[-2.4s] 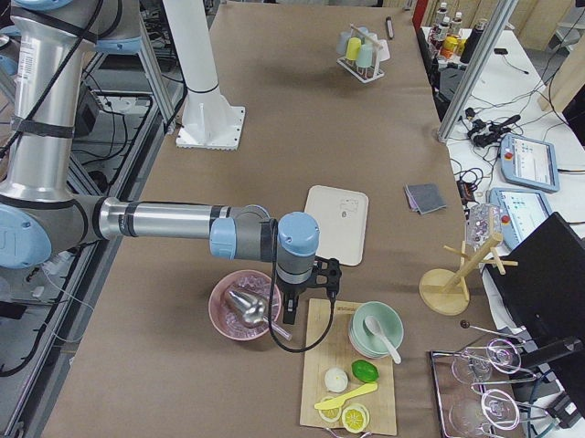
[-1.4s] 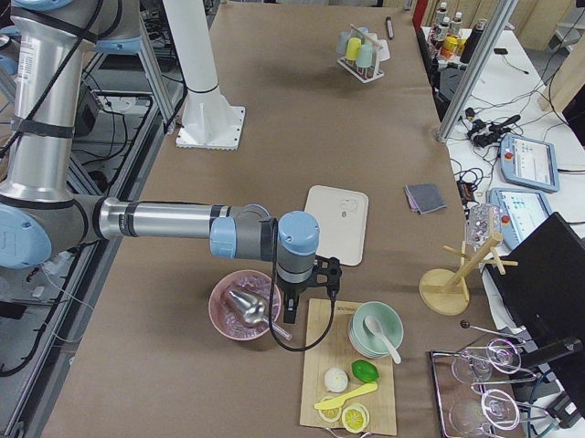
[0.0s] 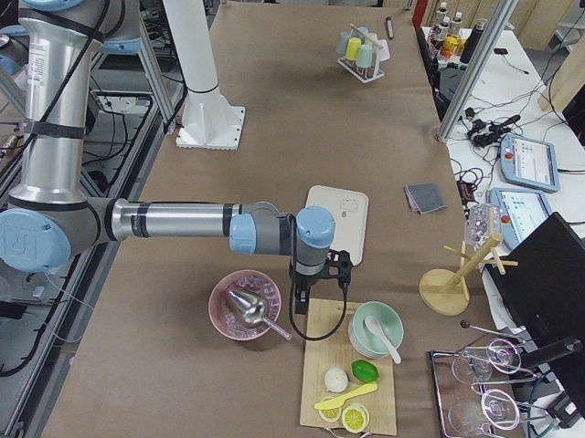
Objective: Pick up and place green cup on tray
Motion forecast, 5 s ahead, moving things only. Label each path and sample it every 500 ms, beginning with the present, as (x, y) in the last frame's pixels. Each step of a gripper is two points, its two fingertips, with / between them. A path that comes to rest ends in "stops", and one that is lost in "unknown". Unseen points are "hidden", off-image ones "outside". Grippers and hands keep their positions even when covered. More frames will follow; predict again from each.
cream rectangular tray: (334, 224) (334, 224) (334, 224) (334, 224) (334, 223) (333, 221) (330, 206) (326, 191) (324, 152) (314, 137) (311, 132)
robot's left gripper: outside outside outside outside (378, 7)/(362, 13) (371, 24)/(357, 22) (368, 37)/(355, 31) (367, 49)/(355, 42) (368, 56)/(356, 49) (370, 59)/(358, 51) (371, 61)/(360, 54)
robot's right gripper: (301, 278)/(299, 309) (335, 249)/(333, 275) (345, 241)/(343, 264) (342, 248)/(339, 270) (338, 253)/(336, 266) (335, 259)/(334, 260) (332, 254)/(332, 256) (336, 223)/(336, 224) (336, 183)/(336, 184) (322, 162)/(322, 163) (318, 150)/(318, 151)

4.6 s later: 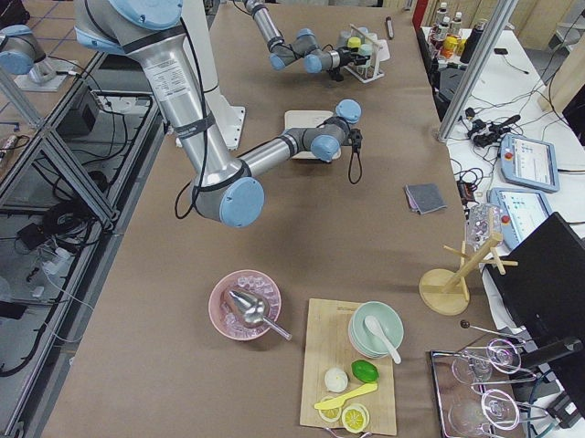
pale green cup: (365, 56) (365, 56) (365, 56) (365, 56) (365, 56) (365, 55) (366, 53) (367, 49) (366, 40) (366, 29) (366, 22)
robot's left gripper: (370, 59)/(359, 52) (371, 61)/(360, 54) (372, 62)/(361, 55) (372, 63)/(361, 55) (372, 64)/(361, 56) (372, 63)/(364, 57) (373, 62)/(365, 55) (373, 57)/(365, 51) (372, 51)/(366, 44) (373, 41)/(367, 34) (375, 28)/(369, 24)
robot's right gripper: (320, 159)/(320, 160) (317, 149)/(317, 150) (316, 150)/(316, 151) (316, 153)/(315, 160) (321, 175)/(320, 195) (303, 250)/(306, 277) (284, 291)/(287, 323) (275, 306)/(276, 340) stops

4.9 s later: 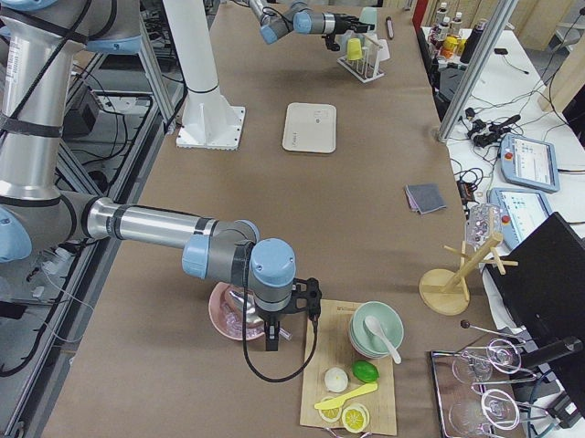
pale green cup: (367, 18) (359, 35) (350, 52) (338, 70) (322, 89) (319, 98) (318, 105) (317, 110) (314, 113) stops
robot's left gripper: (375, 30)/(368, 25) (373, 33)/(368, 33) (364, 50)/(359, 58) (343, 72)/(333, 83) (330, 96)/(316, 103) (328, 104)/(314, 109) (327, 113)/(314, 117) (324, 119)/(311, 121) (322, 120)/(309, 123) (323, 116)/(305, 119) (322, 112)/(304, 115)

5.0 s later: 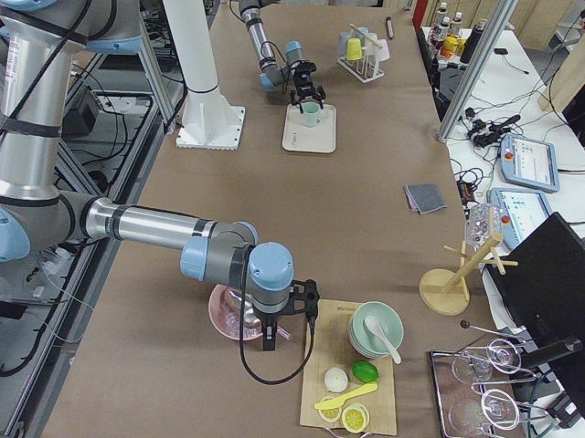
robot's left gripper: (322, 111)/(304, 115) (325, 103)/(306, 108) (350, 88)/(333, 97) (370, 58)/(358, 72) (376, 14)/(369, 31) (365, 4)/(362, 14) outside/(348, 6) outside/(328, 3) outside/(319, 4) outside/(318, 3) outside

